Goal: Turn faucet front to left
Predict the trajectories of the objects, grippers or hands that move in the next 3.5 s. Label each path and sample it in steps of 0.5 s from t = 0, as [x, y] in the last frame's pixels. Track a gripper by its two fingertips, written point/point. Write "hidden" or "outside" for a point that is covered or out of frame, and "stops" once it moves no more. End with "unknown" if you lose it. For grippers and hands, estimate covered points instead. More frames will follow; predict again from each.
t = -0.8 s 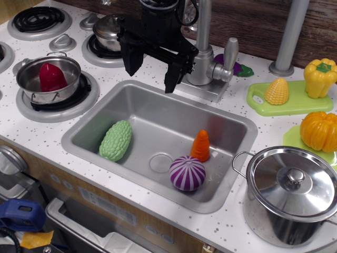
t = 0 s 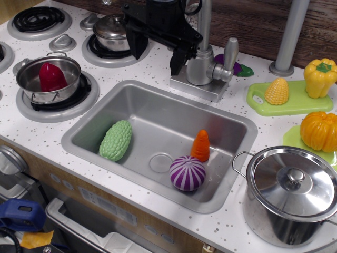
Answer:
gray toy faucet: [203, 55] [202, 55] [202, 55] [198, 53] stops
black robot gripper: [137, 59]/[174, 75] [145, 52]/[174, 65] [152, 45]/[174, 55] [138, 34]/[154, 41] [128, 28]/[138, 36] [129, 24]/[137, 29] [131, 17]/[137, 22] [131, 18]/[138, 24]

